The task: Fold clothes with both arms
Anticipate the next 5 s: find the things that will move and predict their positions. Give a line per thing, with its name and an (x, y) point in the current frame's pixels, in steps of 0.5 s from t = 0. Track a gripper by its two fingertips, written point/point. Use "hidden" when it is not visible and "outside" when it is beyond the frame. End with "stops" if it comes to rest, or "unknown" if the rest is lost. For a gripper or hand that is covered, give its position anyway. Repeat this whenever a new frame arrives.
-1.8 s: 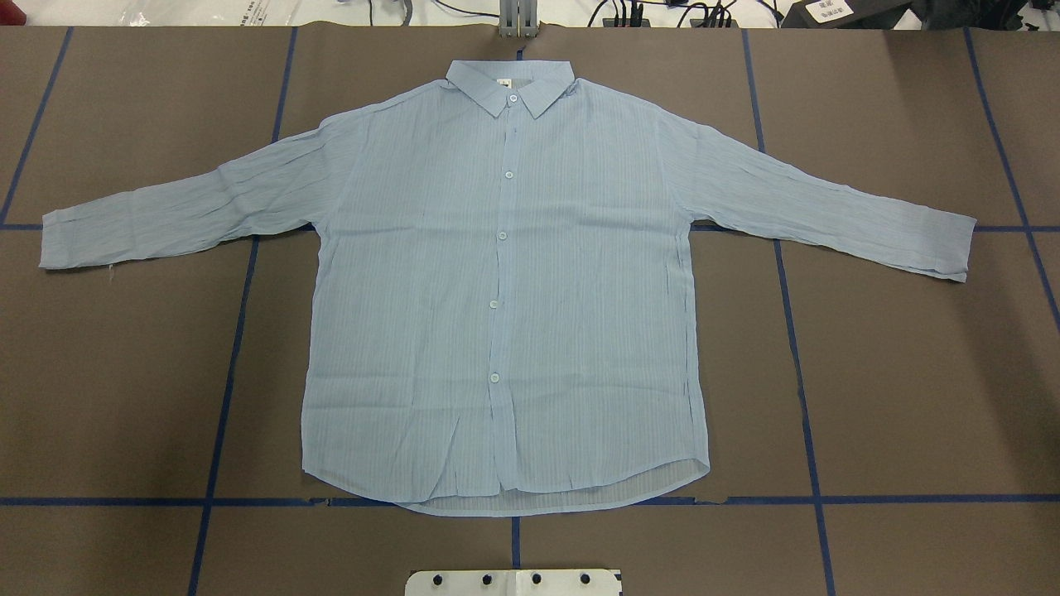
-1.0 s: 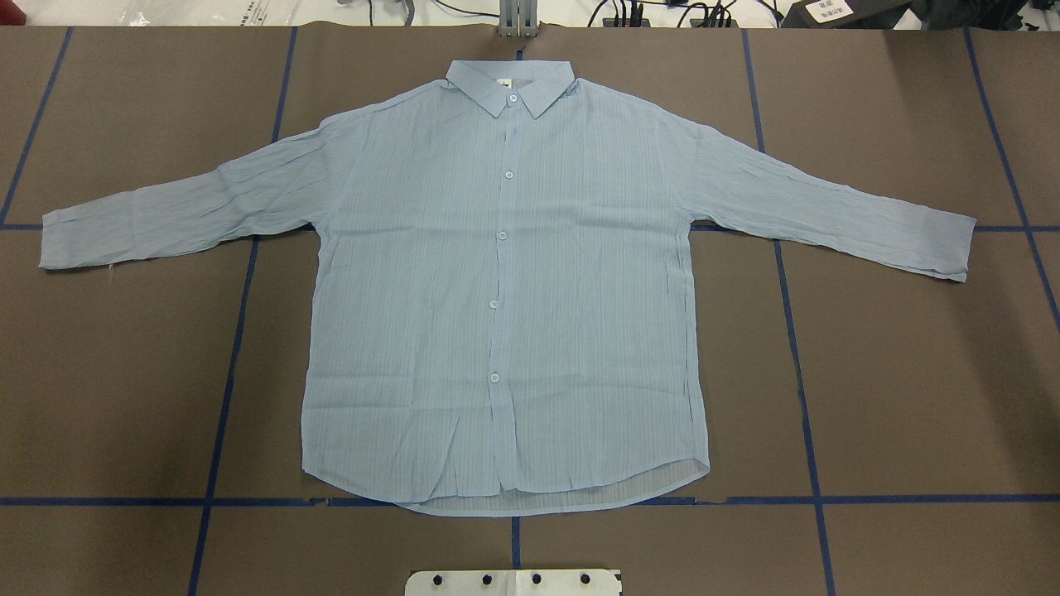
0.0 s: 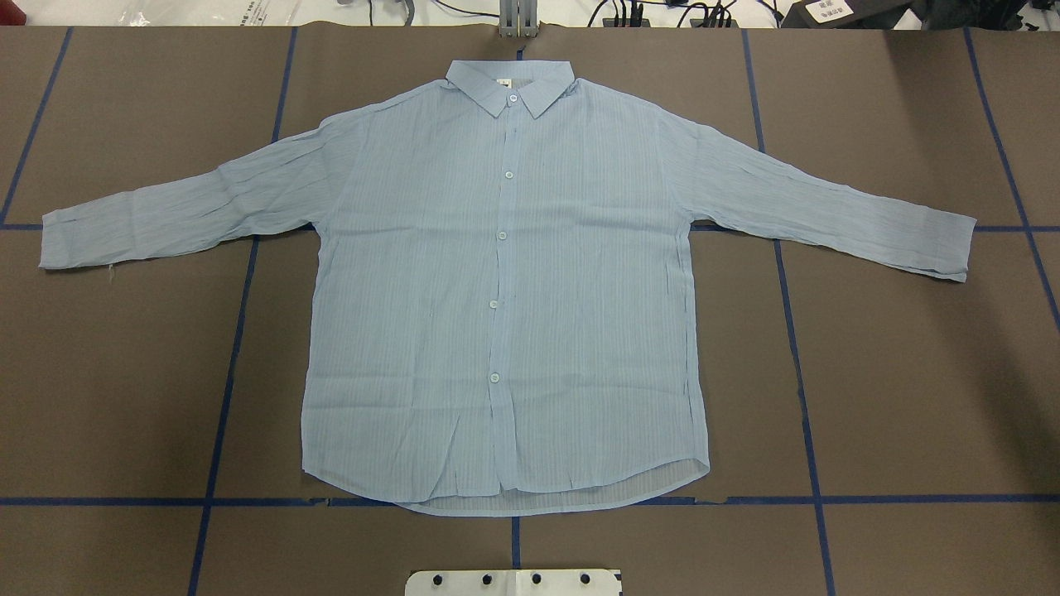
robot's right gripper: outside outside (1028, 213)/outside (1002, 212)/(1055, 203) (971, 224)/(1020, 213) (950, 230)/(995, 216) (953, 236)/(993, 220) (950, 231)/(982, 218) (951, 231)/(979, 219) (952, 231)/(975, 221) (960, 228)/(965, 226)

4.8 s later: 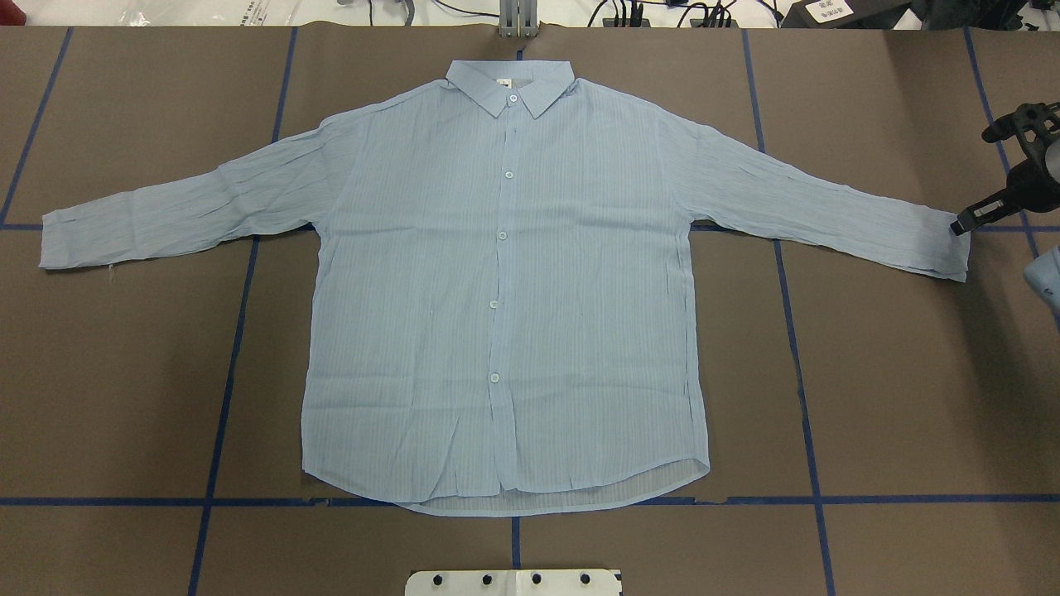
light blue button-up shirt: (505, 281) (505, 281) (505, 281) (502, 281) (497, 281) (491, 281) (482, 281) (477, 283) stops
robot's right gripper: (956, 230)/(970, 224) (963, 223)/(963, 223) (961, 204)/(962, 204) (932, 187)/(932, 187) (820, 200)/(820, 200) (693, 193)/(694, 193) (567, 134)/(568, 134) (483, 106)/(483, 106) (427, 113)/(428, 113) (404, 134)/(404, 134) (420, 129)/(420, 129)

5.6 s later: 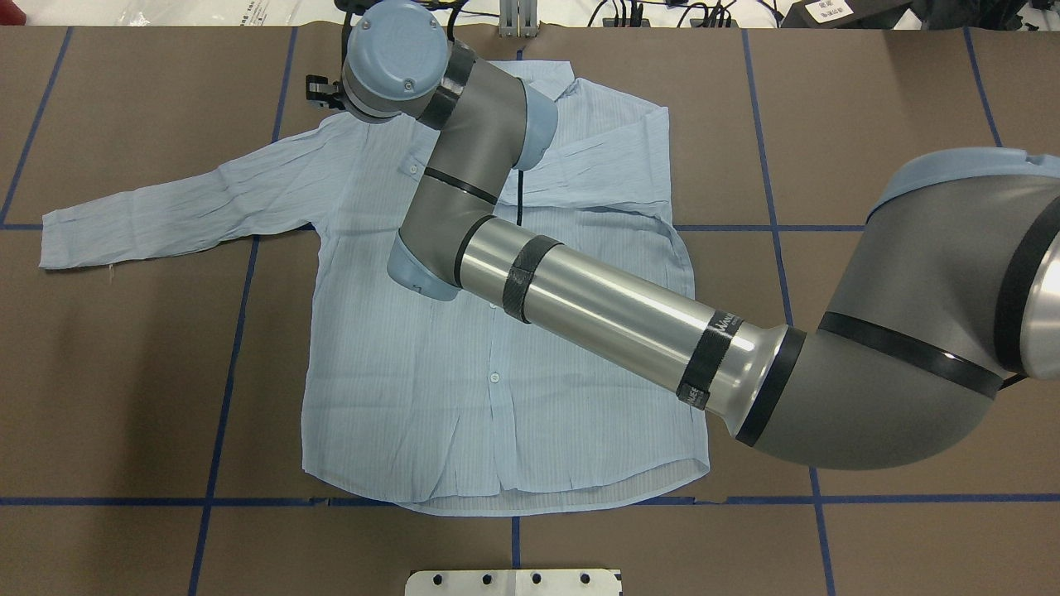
robot's left gripper: outside outside outside outside/(46, 199) (9, 251)/(55, 238) (10, 263)/(55, 252) (13, 269)/(56, 258) (20, 269)/(59, 259) (25, 268)/(58, 260) stops
robot's right gripper: (339, 106)/(387, 110) (321, 112)/(389, 121) (400, 129)/(469, 134) (560, 137)/(631, 128) (698, 142)/(769, 129) (718, 148)/(790, 135) stops

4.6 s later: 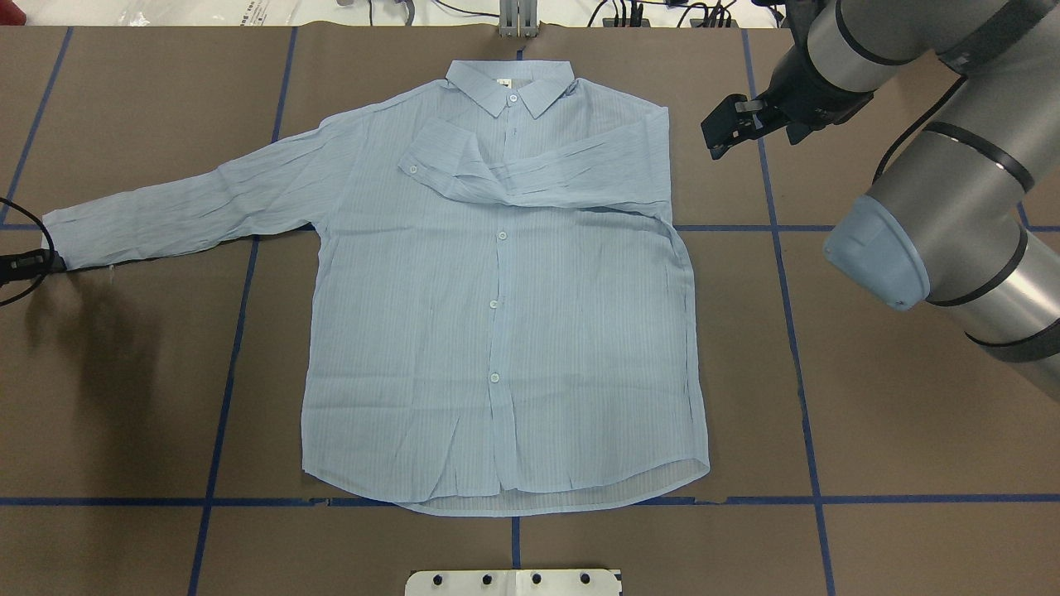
light blue button-up shirt: (472, 286) (472, 286) (473, 286) (476, 286) (480, 286) (492, 288) (505, 293) stops
robot's left gripper: (28, 272)/(62, 264) (35, 271)/(59, 266) (50, 267)/(51, 267) (70, 246)/(71, 246) (145, 181)/(145, 181) (298, 112)/(298, 112) (537, 145)/(537, 145) (594, 206)/(594, 205) (598, 237)/(599, 237) (627, 250)/(651, 233) (535, 269)/(591, 238)
robot's right gripper: (715, 152)/(786, 138) (716, 151)/(787, 137) (718, 150)/(789, 137) (735, 162)/(807, 149) (785, 196)/(857, 184) (880, 234)/(952, 217) (938, 247)/(1010, 227) (942, 249)/(1014, 230) (941, 249)/(1013, 232) (932, 247)/(1003, 230) (902, 240)/(970, 224)

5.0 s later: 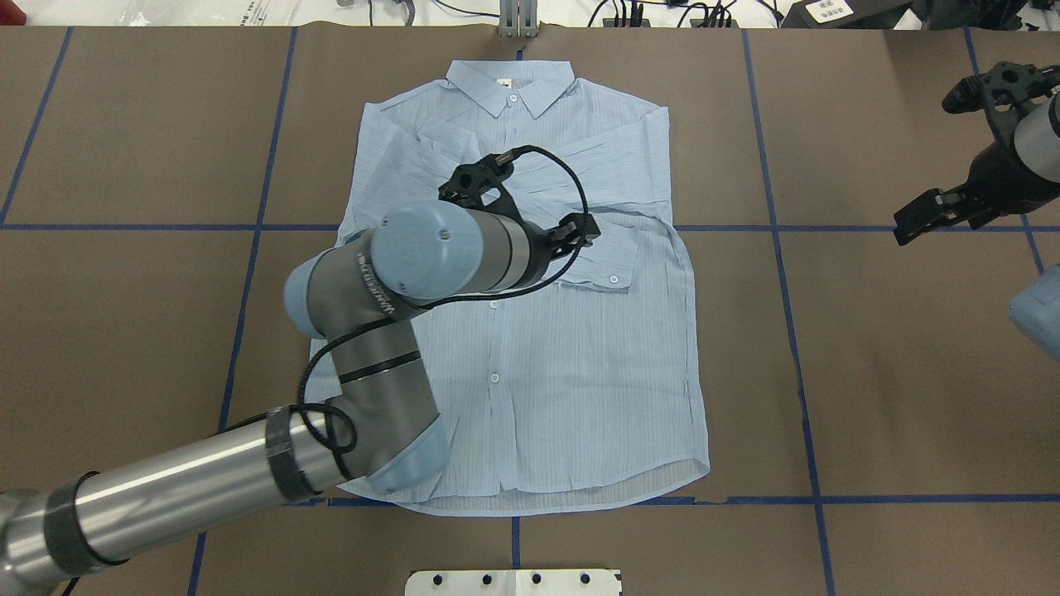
robot's left gripper: (527, 270)/(583, 240) (408, 302)/(471, 281) (342, 347)/(408, 327) (324, 366)/(391, 346) stops
robot's right gripper: (895, 240)/(963, 225) (789, 281)/(853, 277) (705, 368)/(770, 370) (677, 440)/(741, 439) (685, 455)/(732, 454) (686, 460)/(723, 459) (688, 464)/(717, 463) (691, 458)/(718, 457) (679, 448)/(705, 448) (678, 447)/(705, 447) (689, 449)/(715, 449)

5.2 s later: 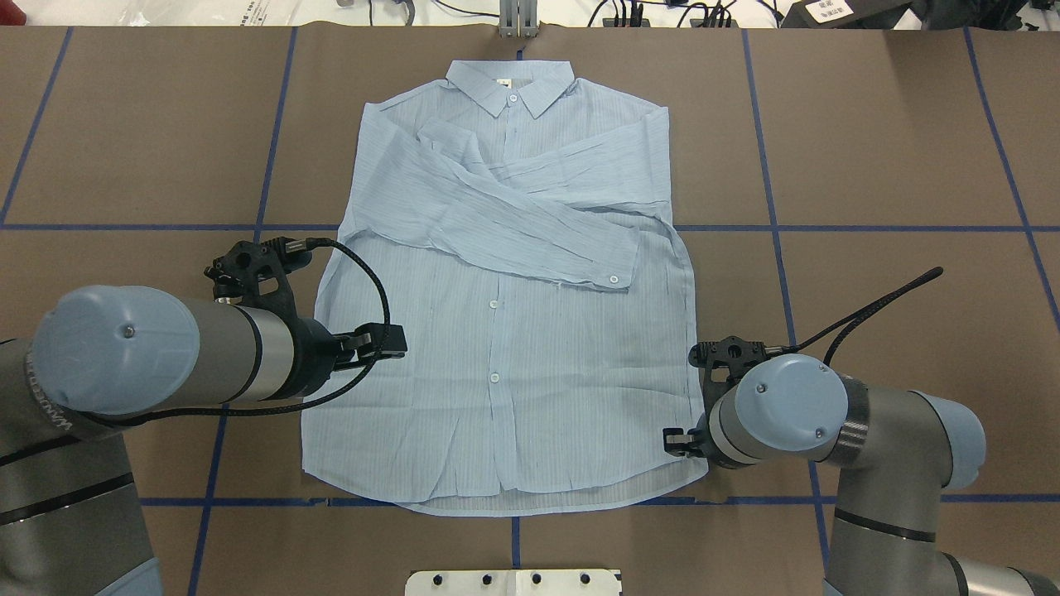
robot's left gripper: (330, 367)/(398, 348) (330, 367)/(398, 348) (332, 381)/(400, 363) (322, 449)/(389, 435) (304, 461)/(364, 449) (289, 462)/(343, 452) (290, 459)/(335, 450) (299, 456)/(327, 451) stops
robot's right gripper: (689, 450)/(715, 450) (699, 450)/(700, 450) (696, 447)/(696, 447) (690, 443)/(690, 443) (690, 440)/(690, 440) (691, 438)/(691, 438) (692, 435)/(692, 435) stops

